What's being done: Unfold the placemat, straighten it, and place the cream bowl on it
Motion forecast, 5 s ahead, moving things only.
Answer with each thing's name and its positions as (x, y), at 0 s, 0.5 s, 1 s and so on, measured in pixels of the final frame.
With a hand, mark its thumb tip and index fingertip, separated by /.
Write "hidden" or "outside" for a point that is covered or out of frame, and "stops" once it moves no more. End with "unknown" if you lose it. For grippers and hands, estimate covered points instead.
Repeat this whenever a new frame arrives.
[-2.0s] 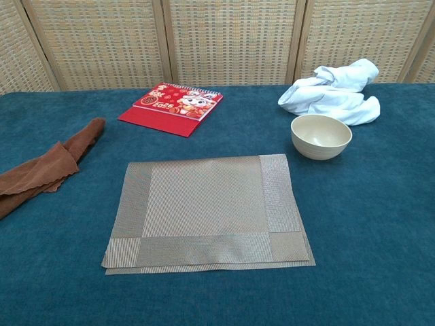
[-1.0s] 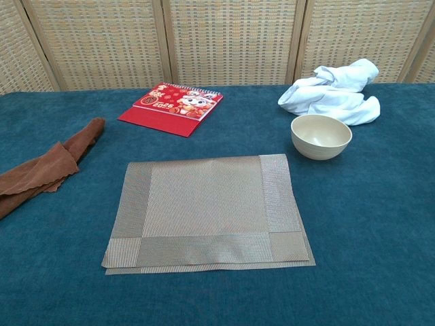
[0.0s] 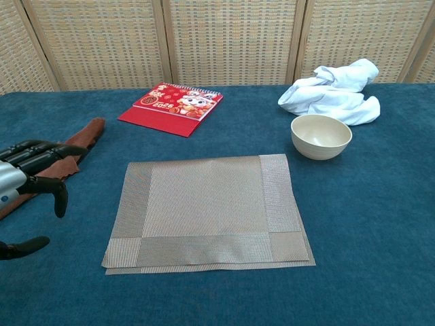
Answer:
beige woven placemat: (208, 214) (208, 214) (208, 214) (208, 214) (208, 214) (208, 214) (208, 214) (207, 213) (206, 211) (201, 198) (205, 177)
left robot hand: (48, 240)/(60, 215) (77, 257)/(85, 243) (94, 267)/(104, 252) (101, 265)/(109, 253) (105, 266)/(111, 257) (105, 261)/(109, 259) (104, 252)/(109, 250) (106, 223)/(111, 221) (124, 154)/(128, 151) (143, 95)/(148, 91) (134, 82)/(138, 78)

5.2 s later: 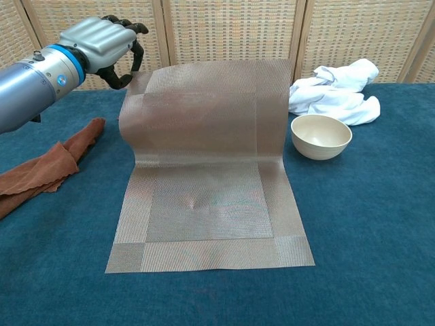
beige woven placemat: (207, 169) (207, 167) (208, 179) (208, 190) stops
left robot hand: (130, 77)/(134, 73) (131, 84)/(135, 79) (124, 88)/(132, 53) (98, 97)/(111, 29) (24, 119)/(39, 31) outside outside outside outside outside outside
right robot hand: outside outside outside outside outside outside (387, 259)/(347, 193) (364, 264)/(322, 190) (337, 270)/(296, 192) (319, 273)/(281, 197) (305, 262)/(274, 196)

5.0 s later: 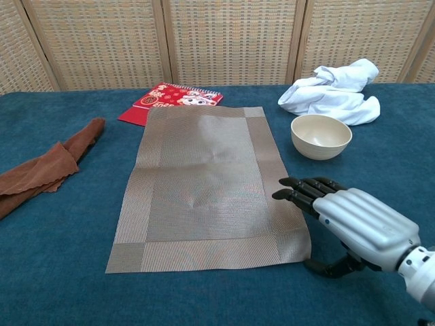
beige woven placemat: (208, 190) (205, 189) (205, 188) (205, 188) (206, 191) (207, 195) (212, 194) (224, 191) (246, 185) (263, 179) (275, 173)
cream bowl: (321, 137) (321, 137) (321, 137) (321, 137) (321, 137) (321, 137) (321, 137) (322, 137) (325, 133) (330, 124) (332, 118)
right robot hand: (305, 262)/(274, 196) (292, 245)/(263, 197) (288, 248)/(264, 208) (285, 249)/(269, 223) (283, 249)/(275, 232) (283, 249)/(280, 238) (291, 236)/(289, 227) (315, 212)/(314, 204) (349, 182)/(347, 174) (366, 163)/(362, 155) (376, 148)/(369, 139)

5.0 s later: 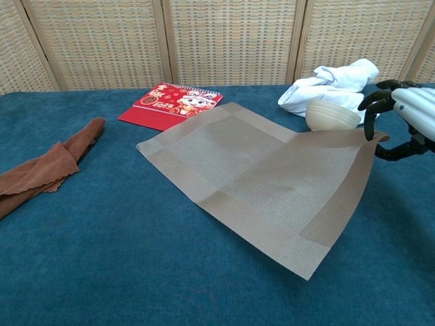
beige woven placemat: (275, 173) (290, 170) (312, 166) (320, 168) stops
cream bowl: (332, 118) (333, 107) (337, 100) (337, 104) (337, 108) stops
left robot hand: outside outside outside outside outside outside outside (16, 140)/(29, 56) (82, 149)/(113, 84) (126, 166)/(156, 118) (155, 175)/(184, 133)
right robot hand: (376, 148)/(369, 139) (396, 131)/(384, 120) (420, 119)/(404, 107) (430, 125)/(406, 87) outside outside outside outside outside outside outside

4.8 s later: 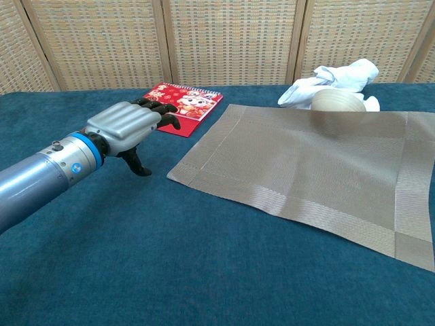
beige woven placemat: (319, 170) (319, 170) (319, 170) (319, 171) (314, 173) (299, 184) (277, 213) (278, 220) (278, 221) (269, 230) (264, 234)
cream bowl: (338, 110) (338, 110) (338, 110) (337, 110) (334, 112) (330, 115) (328, 124) stops
left robot hand: (150, 173)/(179, 128) (164, 180)/(193, 141) (176, 175)/(199, 151) (183, 167)/(198, 156) (182, 162)/(191, 156) (164, 162)/(173, 158) (133, 184)/(143, 182) (136, 208)/(147, 204) (148, 225)/(160, 223) (137, 222)/(146, 234) (128, 230)/(137, 245)

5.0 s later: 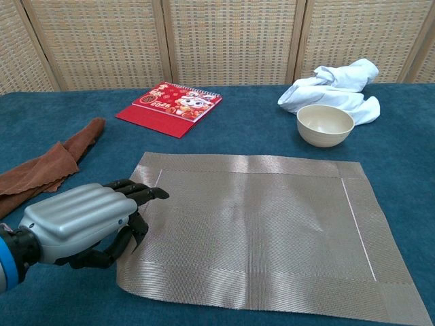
beige woven placemat: (264, 234) (261, 240) (258, 242) (255, 243) (251, 244) stops
left robot hand: (128, 230)/(137, 245) (132, 243)/(142, 259) (128, 250)/(144, 252) (109, 262)/(157, 195) (66, 236)/(117, 133) (0, 185)/(29, 77) (0, 153)/(5, 55) (0, 153)/(3, 56) outside outside (0, 156)/(2, 61)
right robot hand: outside outside outside outside outside outside (391, 120)/(375, 69) (354, 134)/(341, 101) (340, 142)/(331, 119) (331, 143)/(326, 129) (327, 141)/(325, 129)

